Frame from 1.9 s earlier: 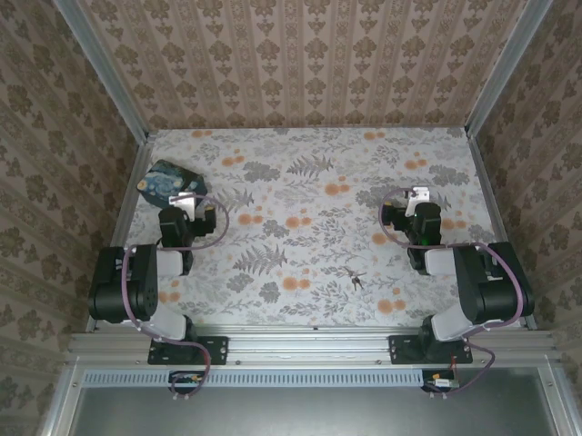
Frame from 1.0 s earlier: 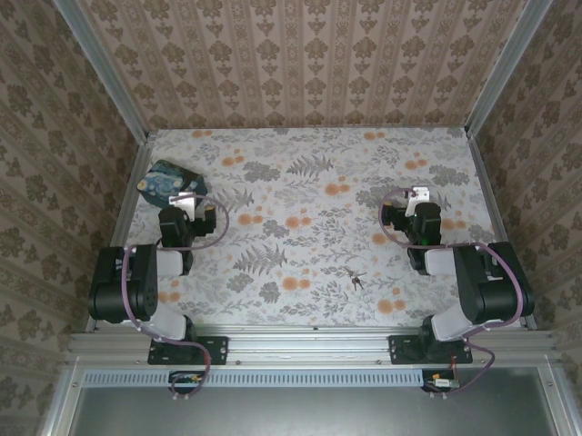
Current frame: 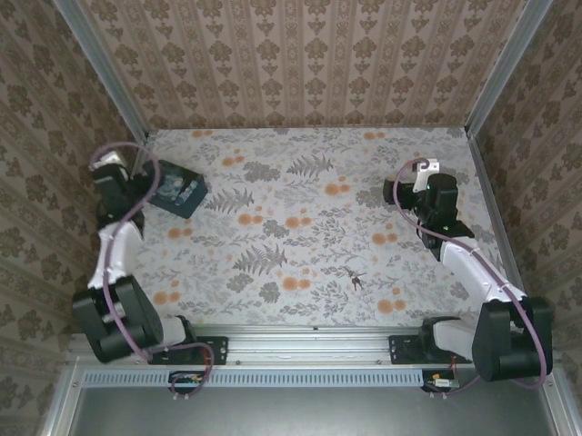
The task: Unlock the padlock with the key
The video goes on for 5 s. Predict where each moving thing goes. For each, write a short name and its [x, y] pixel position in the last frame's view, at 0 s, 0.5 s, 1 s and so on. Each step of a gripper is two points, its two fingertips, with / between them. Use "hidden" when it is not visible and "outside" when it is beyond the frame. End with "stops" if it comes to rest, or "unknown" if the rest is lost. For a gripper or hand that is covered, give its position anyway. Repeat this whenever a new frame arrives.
blue Starry Night patterned box: [173, 188] [173, 188] [187, 184] [202, 180] [214, 176] [216, 177] [224, 182] [260, 201] [282, 213] stops
robot's left gripper: [126, 184]/[154, 167] [155, 201]/[171, 178] [175, 196]/[189, 182] [232, 203]/[246, 200] [177, 181]/[196, 166] [178, 159]/[197, 149] [206, 159]/[223, 155] [255, 176]/[269, 178] [246, 160]/[269, 161] [252, 212]/[272, 204] [266, 201]/[283, 191]
robot's right gripper: [390, 181]/[421, 179] [358, 199]/[386, 194] [354, 203]/[382, 198] [356, 205]/[384, 200] [355, 207]/[383, 203] [350, 219]/[377, 214] [352, 224]/[378, 219] [356, 225]/[382, 220] [340, 232]/[363, 229] [302, 202]/[321, 200] [291, 215]/[309, 213]

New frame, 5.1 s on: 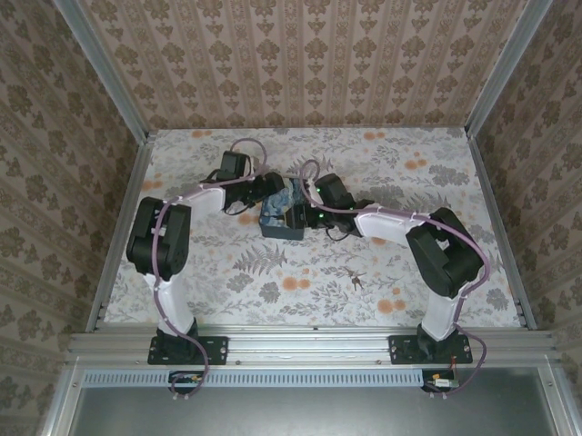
small keys on a ring: [355, 279] [355, 279] [355, 279] [355, 279] [355, 279] [355, 279] [355, 281] [342, 274] [330, 269] [319, 265] [309, 259]
robot's left gripper: [266, 196]/[283, 187] [247, 191]/[263, 180] [237, 182]/[269, 184] [250, 227]/[282, 230] [258, 245]/[289, 247] [258, 245]/[290, 248] [257, 244]/[288, 246] [268, 247]/[294, 250] [297, 252]/[306, 256] [303, 251]/[307, 254] [304, 251]/[306, 253]
robot's right gripper: [287, 219]/[305, 217] [282, 224]/[302, 222] [340, 233]/[356, 235] [354, 264]/[363, 264] [348, 264]/[354, 263] [349, 269]/[355, 268] [349, 272]/[354, 271] [344, 272]/[344, 272] [314, 261]/[314, 260] [311, 259]/[311, 258] [309, 256]/[309, 256]

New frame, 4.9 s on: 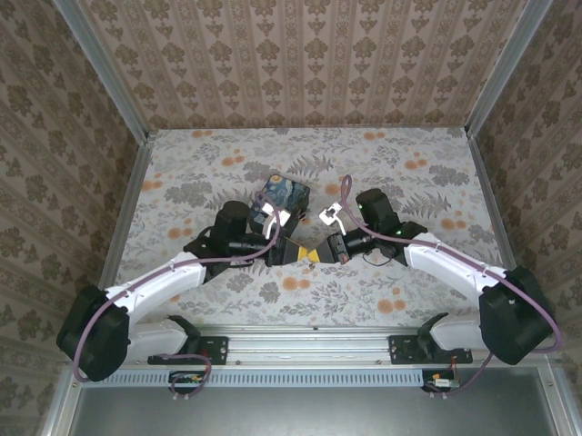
small keys on a ring: [310, 262] [306, 248] [301, 234] [299, 228] [299, 228] [298, 228] [297, 226] [297, 225] [317, 223] [343, 219] [369, 213]
robot's left gripper: [304, 251]/[306, 253] [305, 251]/[305, 251] [291, 229]/[291, 229] [292, 222]/[292, 222] [290, 220]/[290, 220] [289, 219]/[289, 219] [289, 218]/[289, 218] [289, 218]/[289, 218] [275, 220]/[283, 218] [290, 235]/[307, 230] [312, 231]/[329, 220]
robot's right gripper: [309, 257]/[309, 257] [309, 255]/[309, 255] [310, 238]/[316, 238] [302, 224]/[306, 225] [299, 222]/[303, 223] [297, 223]/[299, 224] [295, 224]/[297, 225] [296, 223]/[296, 223] [305, 225]/[306, 225] [349, 216]/[349, 216] [381, 208]/[382, 209]

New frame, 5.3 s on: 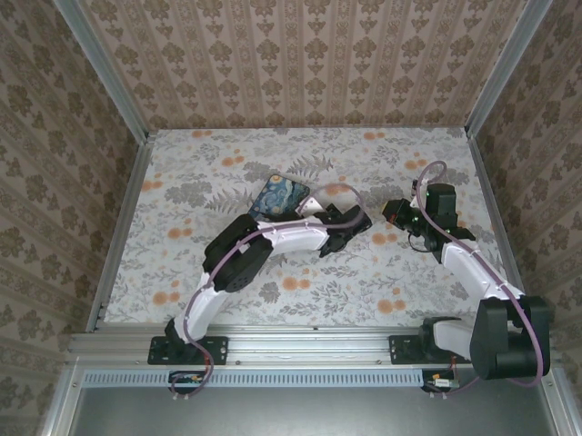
blue Starry Night patterned box: [278, 208] [277, 206] [266, 210] [255, 214] [246, 217] [246, 217] [246, 217] [246, 217] [246, 217] [245, 219] [249, 216]
small keys on a ring: [385, 210] [379, 208] [369, 209] [360, 210] [352, 209] [356, 203] [360, 199] [363, 197] [365, 196] [365, 196] [340, 218]
robot's left gripper: [311, 225]/[326, 212] [297, 223]/[308, 210] [288, 219]/[294, 214] [270, 240]/[275, 237] [279, 236]/[297, 235] [264, 246]/[288, 242] [275, 238]/[288, 226] [266, 240]/[275, 228] [266, 237]/[271, 230] [262, 239]/[267, 233] [267, 232]/[273, 226]
robot's right gripper: [384, 207]/[384, 208] [380, 207]/[381, 207] [375, 206]/[375, 207] [362, 206]/[363, 206] [356, 208]/[356, 208] [358, 204]/[359, 204] [360, 200]/[361, 200] [367, 197]/[367, 197] [367, 197]/[367, 197] [367, 197]/[367, 197] [351, 211]/[352, 212]

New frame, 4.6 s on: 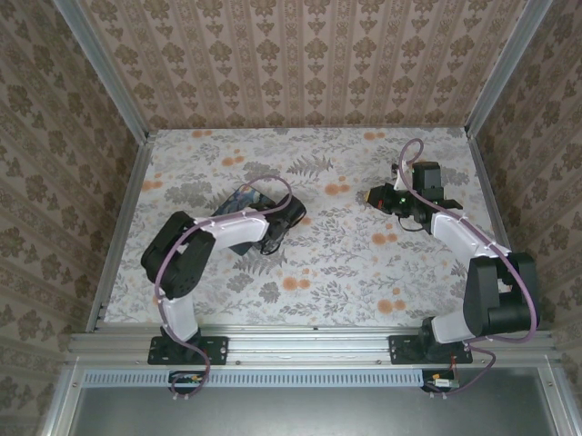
small metal padlock: hidden hidden [269, 226] [269, 228] [267, 229] [267, 229] [267, 229] [266, 230] [263, 231] [260, 233] [258, 233]
small keys on a ring: [365, 196] [334, 224] [307, 241] [289, 239] [282, 238] [281, 235] [280, 233] [278, 233] [275, 234] [270, 234] [266, 234]
robot's left gripper: [264, 239]/[269, 233] [269, 229]/[275, 223] [269, 224]/[274, 218] [269, 228]/[273, 221] [268, 228]/[272, 221] [268, 228]/[272, 221] [268, 228]/[271, 220] [268, 229]/[271, 221] [264, 230]/[267, 222] [261, 232]/[264, 224] [260, 232]/[262, 224]
robot's right gripper: [367, 197]/[367, 197] [343, 215]/[343, 215] [304, 247]/[304, 247] [292, 237]/[293, 237] [286, 237]/[287, 237] [284, 233]/[285, 233] [283, 232]/[284, 232] [282, 232]/[282, 232] [278, 233]/[278, 233] [274, 234]/[274, 235] [268, 234]/[268, 234]

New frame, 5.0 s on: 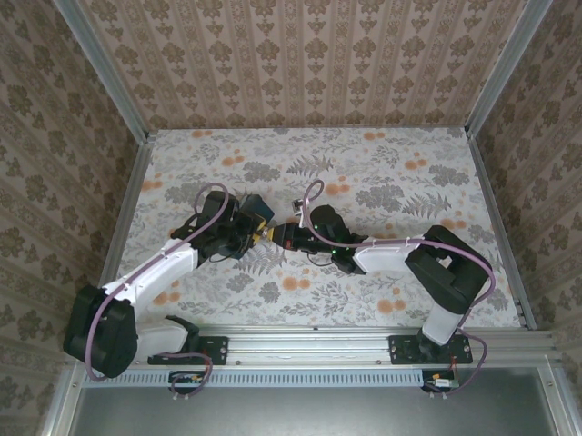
small metal padlock: [258, 233] [255, 233] [252, 233] [252, 233] [253, 233] [253, 233] [253, 232] [253, 231] [255, 227] [255, 224] [254, 223]
robot's left gripper: [260, 232]/[263, 224] [259, 233]/[262, 225] [252, 234]/[254, 226] [252, 234]/[255, 226] [253, 235]/[256, 227] [253, 235]/[256, 227] [253, 235]/[257, 227] [254, 231]/[256, 223] [253, 227]/[256, 220] [254, 220]/[254, 219] [253, 220]/[253, 219]
robot's right gripper: [268, 234]/[269, 234] [267, 234]/[271, 235] [284, 233]/[292, 228] [271, 247]/[275, 236] [262, 242]/[264, 232] [263, 242]/[264, 233] [261, 238]/[262, 232] [262, 232]/[262, 231] [263, 227]/[264, 227] [277, 219]/[282, 222] [269, 240]/[275, 232]

